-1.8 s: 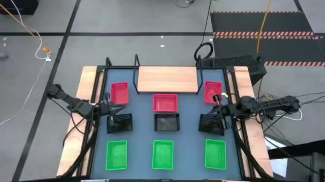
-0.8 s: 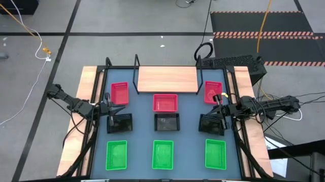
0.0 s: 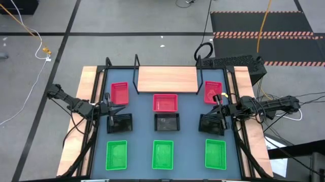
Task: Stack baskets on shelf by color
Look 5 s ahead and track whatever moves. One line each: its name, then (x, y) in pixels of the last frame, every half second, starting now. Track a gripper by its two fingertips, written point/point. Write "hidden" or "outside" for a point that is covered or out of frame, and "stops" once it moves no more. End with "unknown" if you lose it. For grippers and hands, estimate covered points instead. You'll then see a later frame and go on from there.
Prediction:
robot's left gripper: (126, 106)/(126, 108) (126, 106)/(126, 108) (126, 106)/(126, 108) (125, 105)/(125, 107) (123, 97)/(123, 99) (122, 88)/(122, 89) (122, 86)/(124, 89) (129, 95)/(130, 100) (126, 91)/(128, 95) (126, 99)/(128, 103) (125, 99)/(127, 103)
robot's right gripper: (206, 116)/(206, 116) (206, 116)/(206, 116) (206, 116)/(206, 116) (205, 108)/(205, 108) (204, 96)/(204, 96) (202, 96)/(202, 96) (200, 97)/(200, 97) (197, 102)/(197, 101) (197, 99)/(197, 97) stops

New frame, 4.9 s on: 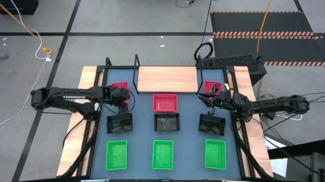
red plastic basket: (119, 94) (117, 85) (115, 76) (124, 67) (143, 66) (148, 77) (146, 79) (146, 79) (146, 79) (147, 78) (147, 76)
robot's left gripper: (126, 100)/(128, 104) (124, 98)/(126, 101) (123, 92)/(124, 93) (129, 69)/(129, 70) (154, 76)/(154, 77) (156, 87)/(156, 88) (152, 87)/(152, 89) (154, 85)/(153, 88) (152, 87)/(151, 89) (152, 86)/(151, 88) (152, 82)/(152, 85)
robot's right gripper: (198, 97)/(198, 95) (197, 96)/(198, 94) (198, 96)/(198, 94) (197, 101)/(197, 99) (197, 103)/(197, 100) stops

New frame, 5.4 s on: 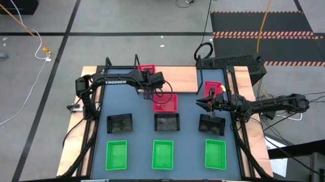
black plastic basket: (119, 123) (119, 123) (119, 123) (119, 123) (117, 123) (128, 119) (133, 111) (163, 89) (168, 72) (166, 75) (166, 76)
robot's left gripper: (152, 79)/(152, 87) (148, 96)/(153, 104) (129, 111)/(135, 114) (130, 117)/(138, 121) (129, 121)/(131, 122) (136, 122)/(137, 122) (137, 118)/(137, 118) (157, 101)/(157, 102) (168, 83)/(168, 84) stops

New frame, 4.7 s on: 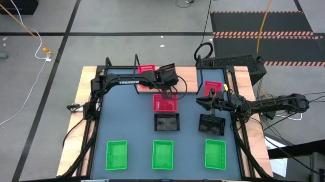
robot's left gripper: (168, 83)/(168, 84) (168, 83)/(168, 84) (167, 84)/(167, 85) (167, 83)/(168, 88) (157, 80)/(159, 86) (144, 116)/(143, 122) (136, 125)/(136, 131) (131, 138)/(131, 144) (121, 175)/(122, 181) (119, 173)/(119, 174) (121, 170)/(121, 172)

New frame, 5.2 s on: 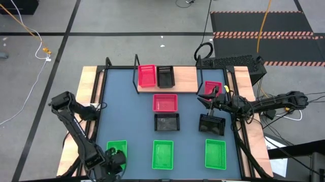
green plastic basket: (116, 155) (116, 155) (116, 155) (122, 149) (127, 143) (132, 126) (170, 78) (188, 66) (186, 74) (185, 80) (185, 81)
robot's left gripper: (122, 170)/(122, 172) (122, 165)/(125, 170) (115, 164)/(118, 174) (121, 166)/(121, 167) (127, 145)/(127, 145) (128, 125)/(128, 125) (161, 80)/(161, 80) (183, 69)/(183, 69) (182, 76)/(182, 76) (183, 83)/(183, 84) (185, 82)/(186, 86)
robot's right gripper: (197, 99)/(198, 96) (197, 102)/(197, 100) (196, 103)/(196, 101) (196, 104)/(196, 102) (195, 106)/(195, 104) (195, 107)/(195, 106) (196, 104)/(196, 102) stops

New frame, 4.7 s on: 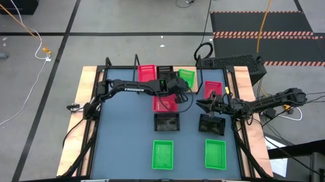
robot's left gripper: (185, 84)/(185, 86) (185, 86)/(185, 90) (186, 90)/(186, 95) (186, 89)/(186, 93) (187, 86)/(187, 87) (187, 85)/(187, 88) (186, 85)/(188, 90) (172, 98)/(172, 101) (152, 99)/(153, 101) (151, 102)/(152, 107) (151, 98)/(152, 103)
robot's right gripper: (196, 104)/(196, 102) (196, 104)/(196, 102) (196, 104)/(196, 102) (196, 104)/(196, 102) (196, 104)/(196, 102) (196, 104)/(196, 103) (195, 105)/(196, 103) (195, 105)/(196, 104) (188, 107)/(188, 105) (174, 107)/(175, 104) (170, 115)/(170, 112)

